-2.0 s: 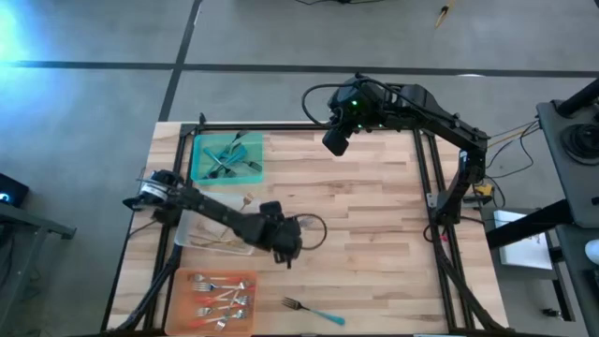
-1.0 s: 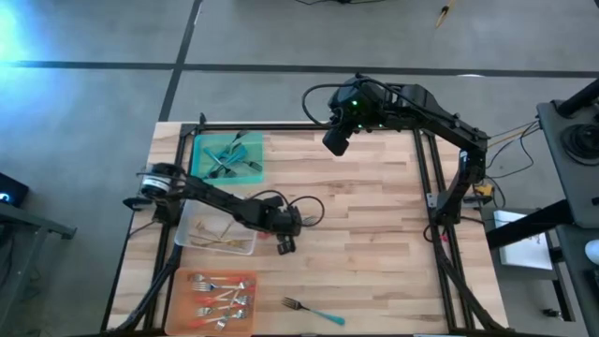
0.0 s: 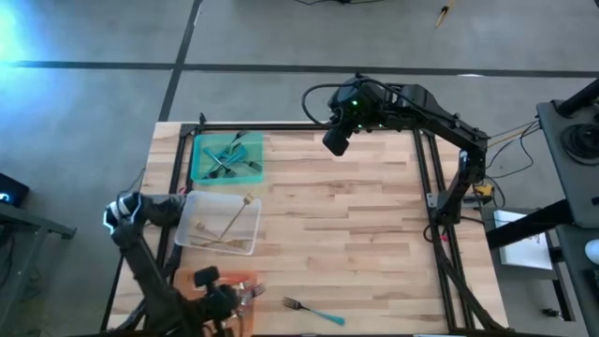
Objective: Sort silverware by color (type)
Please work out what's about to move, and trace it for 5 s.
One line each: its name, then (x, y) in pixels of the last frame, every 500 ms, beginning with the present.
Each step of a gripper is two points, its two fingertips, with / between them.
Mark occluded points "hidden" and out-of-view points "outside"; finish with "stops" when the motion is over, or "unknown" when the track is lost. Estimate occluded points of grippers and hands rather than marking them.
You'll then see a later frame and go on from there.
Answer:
orange-handled fork: (235, 301) (225, 298) stops
teal-handled fork: (314, 311) (314, 311) (314, 311) (314, 311) (314, 311) (314, 311) (314, 308) (304, 301) (287, 264) (256, 213) (235, 161)
robot's left gripper: (239, 298)/(239, 298) (226, 298)/(226, 298) (225, 295)/(228, 302) (266, 304)/(265, 315) (302, 311)/(299, 322) (314, 306)/(311, 316) (310, 308)/(310, 309) (305, 300)/(305, 300) (292, 269)/(292, 269) (258, 213)/(258, 214) (233, 158)/(233, 158)

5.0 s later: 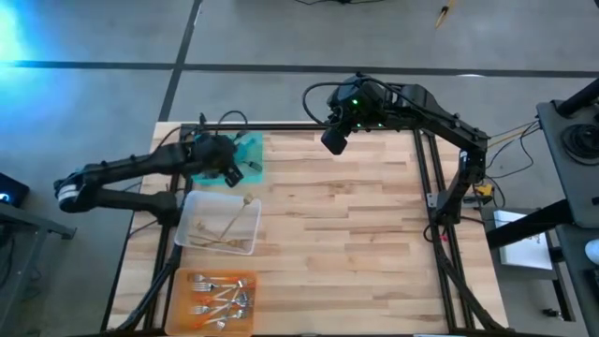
robot's left gripper: (233, 158)/(233, 158) (226, 150)/(228, 152) (236, 159)/(238, 162) (245, 175)/(247, 178) (249, 184)/(250, 187) (250, 185)/(252, 188) (240, 182)/(242, 185) (230, 167)/(232, 170) stops
robot's right gripper: (327, 123)/(329, 120) (327, 123)/(329, 120) (327, 123)/(329, 120) (327, 123)/(329, 120) (327, 123)/(329, 120) (327, 123)/(329, 120) (327, 123)/(329, 120) (327, 123)/(329, 120) (327, 123)/(329, 120) (332, 123)/(334, 119) (365, 125)/(368, 122)

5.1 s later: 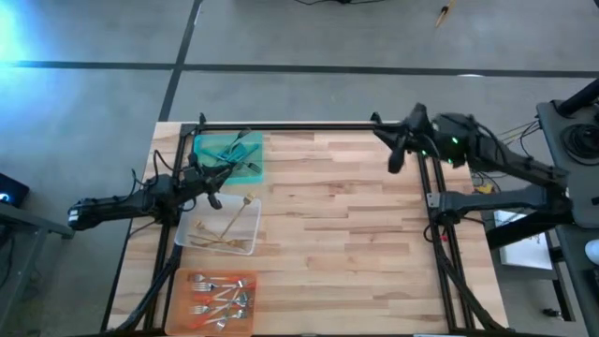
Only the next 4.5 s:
robot's right gripper: (371, 130)/(373, 127) (395, 138)/(397, 135) (399, 142)/(402, 139) (397, 141)/(400, 138) (390, 162)/(392, 160) stops

